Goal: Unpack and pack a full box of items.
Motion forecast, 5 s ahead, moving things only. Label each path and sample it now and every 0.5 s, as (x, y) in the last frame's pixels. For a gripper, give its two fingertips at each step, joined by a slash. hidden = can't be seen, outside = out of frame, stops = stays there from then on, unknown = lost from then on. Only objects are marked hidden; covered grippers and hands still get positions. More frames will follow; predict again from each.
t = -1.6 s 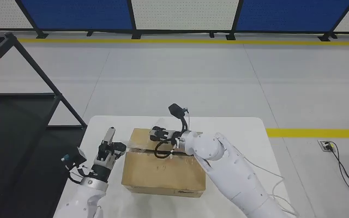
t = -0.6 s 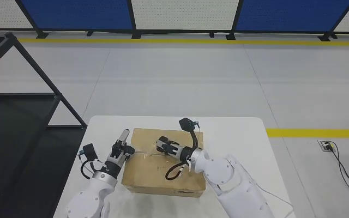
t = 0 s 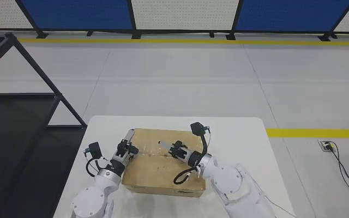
left gripper: (133, 130)/(137, 151) (118, 127)/(131, 147) (103, 125)/(124, 142) (69, 132)/(100, 144) (63, 138)/(95, 147) (62, 139)/(94, 148) (66, 138)/(97, 148) (79, 135)/(107, 146) (94, 129)/(115, 145) (118, 125)/(130, 146) (132, 123)/(142, 147)
right gripper: (159, 142)/(169, 152) (147, 135)/(158, 143) (135, 128)/(147, 135) (126, 135)/(138, 139) (135, 136)/(142, 140) (143, 136)/(147, 142) (142, 131)/(145, 138) (144, 128)/(146, 135) (151, 136)/(152, 142) (154, 141)/(154, 147) (154, 144)/(154, 151)

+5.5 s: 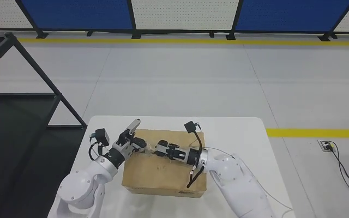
clear tape strip: (165, 151) (167, 148) (169, 151) (172, 154) (176, 155) (177, 155) (176, 155) (172, 154) (163, 153) stops
left gripper: (139, 119)/(146, 143) (143, 117)/(149, 141) (150, 120)/(155, 144) (160, 124)/(163, 148) (174, 129)/(173, 152) (177, 129)/(176, 152) (174, 128)/(174, 151) (162, 124)/(166, 147) (127, 122)/(138, 143) (124, 127)/(135, 148) (129, 132)/(137, 154)
right gripper: (156, 147)/(155, 153) (158, 147)/(165, 144) (178, 144)/(184, 140) (187, 149)/(193, 145) (179, 163)/(189, 160) (182, 161)/(188, 167) (180, 157)/(184, 166) (179, 152)/(180, 160) (181, 147)/(181, 155) (183, 150)/(184, 157) (184, 153)/(185, 160)

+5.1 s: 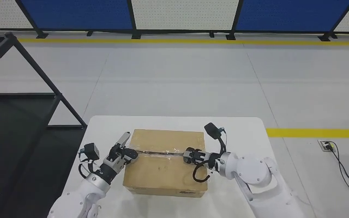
left gripper: (130, 132)/(137, 155) (131, 131)/(139, 153) (132, 132)/(140, 154) (132, 132)/(140, 155) (128, 133)/(138, 155) (128, 133)/(138, 154) (132, 134)/(141, 156) (127, 132)/(138, 154) (108, 130)/(124, 149) (86, 133)/(106, 151) (64, 135)/(92, 151)
right gripper: (184, 153)/(185, 161) (179, 154)/(184, 161) (181, 138)/(189, 149) (159, 143)/(163, 152) (148, 150)/(150, 157) (152, 152)/(153, 159) (159, 153)/(160, 159) (172, 153)/(173, 160) (183, 152)/(184, 159) (183, 147)/(183, 154) (165, 147)/(166, 154)

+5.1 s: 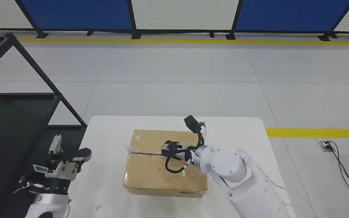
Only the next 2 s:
left gripper: (59, 135)/(89, 151) (57, 144)/(88, 159) (63, 142)/(91, 159) (69, 138)/(97, 155) (75, 136)/(101, 152)
right gripper: (162, 147)/(163, 154) (143, 147)/(143, 155) (148, 147)/(146, 155) (172, 150)/(169, 158) (192, 153)/(189, 159)

